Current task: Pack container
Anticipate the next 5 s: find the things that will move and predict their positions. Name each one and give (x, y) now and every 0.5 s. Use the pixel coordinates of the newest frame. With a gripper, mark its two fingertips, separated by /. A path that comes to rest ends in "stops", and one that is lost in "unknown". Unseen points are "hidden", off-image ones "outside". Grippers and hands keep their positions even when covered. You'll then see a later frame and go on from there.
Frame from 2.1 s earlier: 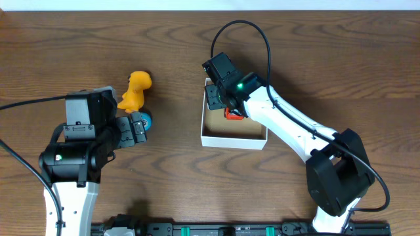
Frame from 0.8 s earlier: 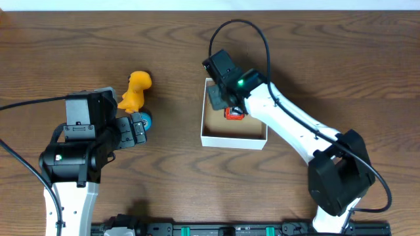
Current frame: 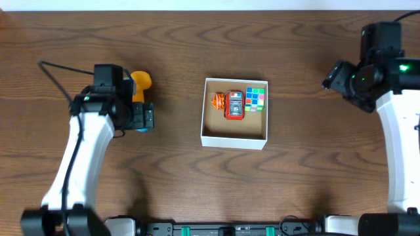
robot's left gripper: (117, 118)/(149, 118) (125, 122)/(155, 120) (125, 121)/(153, 119) (128, 120)/(148, 118) (132, 120)/(144, 119) (133, 124)/(143, 123) (158, 99)/(169, 101) (232, 100)/(240, 108) (248, 118)/(254, 125) (249, 118)/(254, 125) (245, 112)/(258, 131)
robot's right gripper: (328, 82)/(354, 98) (314, 103)/(338, 115) stops

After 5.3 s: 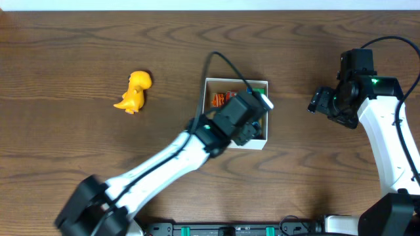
yellow toy dinosaur: (135, 92) (135, 92) (135, 92) (135, 93) (134, 90) (154, 92) (218, 112) (238, 126) (236, 130) stops
robot's left gripper: (241, 106)/(255, 125) (126, 80)/(157, 85) (116, 81)/(142, 81) (125, 96)/(149, 95) (133, 96)/(140, 96) (133, 81)/(139, 81) (215, 100)/(219, 105) (231, 124)/(234, 130) (227, 117)/(238, 136) (225, 99)/(242, 129) (149, 71)/(185, 82)
robot's right gripper: (313, 106)/(338, 117) (313, 106)/(338, 117) (313, 107)/(338, 118) (313, 107)/(338, 118) (313, 107)/(338, 118) (313, 106)/(338, 117) (313, 106)/(338, 117) (313, 106)/(338, 117) (313, 107)/(338, 118) (313, 107)/(338, 118) (304, 85)/(333, 91)

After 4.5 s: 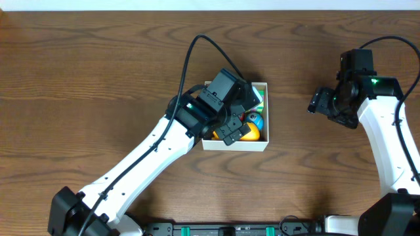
robot's left gripper: (224, 98)/(242, 128) (143, 70)/(179, 80) (97, 71)/(136, 68) (80, 95)/(123, 88) (79, 144)/(121, 136) stops
robot's right gripper: (313, 107)/(338, 118) (302, 83)/(331, 89) (286, 55)/(321, 58) (295, 80)/(334, 83) (303, 125)/(339, 133) (305, 125)/(341, 133) (310, 124)/(346, 134) (320, 123)/(355, 130) (308, 132)/(344, 134) (305, 133)/(341, 133) (305, 133)/(341, 133)

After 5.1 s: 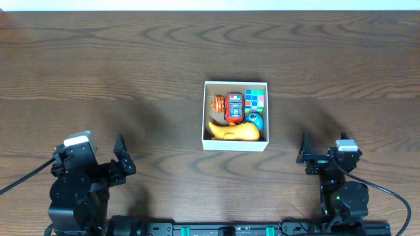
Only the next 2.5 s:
robot's left gripper: (79, 145)/(121, 136) (81, 155)/(121, 146) (103, 134)/(140, 132) (110, 134)/(146, 134) stops

